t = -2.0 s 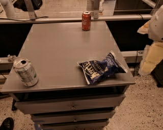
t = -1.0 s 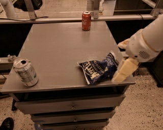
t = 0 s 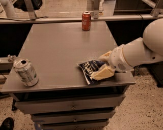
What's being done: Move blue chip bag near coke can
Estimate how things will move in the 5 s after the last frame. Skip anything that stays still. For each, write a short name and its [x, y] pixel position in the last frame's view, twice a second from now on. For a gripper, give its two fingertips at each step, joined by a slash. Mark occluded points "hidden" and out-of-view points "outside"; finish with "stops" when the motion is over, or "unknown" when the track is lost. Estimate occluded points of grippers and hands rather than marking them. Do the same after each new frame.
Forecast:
blue chip bag: [102, 69] [104, 65] [106, 60] [110, 49] [111, 42] [111, 37] [112, 28] [113, 20] [112, 18] [109, 19] [107, 20]
robot gripper: [92, 76]/[99, 59] [95, 69]/[101, 56] [98, 61]/[102, 54] [102, 49]/[105, 42] [104, 42]/[107, 35] [104, 37]/[107, 31] [105, 29]/[108, 23] [107, 20]/[109, 16] [106, 18]/[108, 14] [104, 19]/[105, 15] [102, 19]/[103, 16]

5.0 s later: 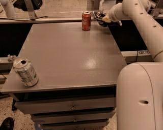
blue chip bag: [107, 20] [104, 20] [101, 21] [98, 22] [98, 24] [97, 24] [95, 24] [93, 24] [91, 28] [89, 30] [89, 30]
red coke can: [86, 21] [86, 21] [84, 21] [79, 22] [69, 26] stops
robot gripper: [102, 19]/[103, 16] [99, 20]/[101, 17] [96, 20]/[97, 17] [93, 22]/[95, 19] [93, 23]/[94, 20] [93, 23]/[94, 20] [91, 23]/[92, 20] [89, 23]/[92, 19] [87, 28]/[93, 20] [88, 29]/[100, 13] [93, 25]/[108, 7]

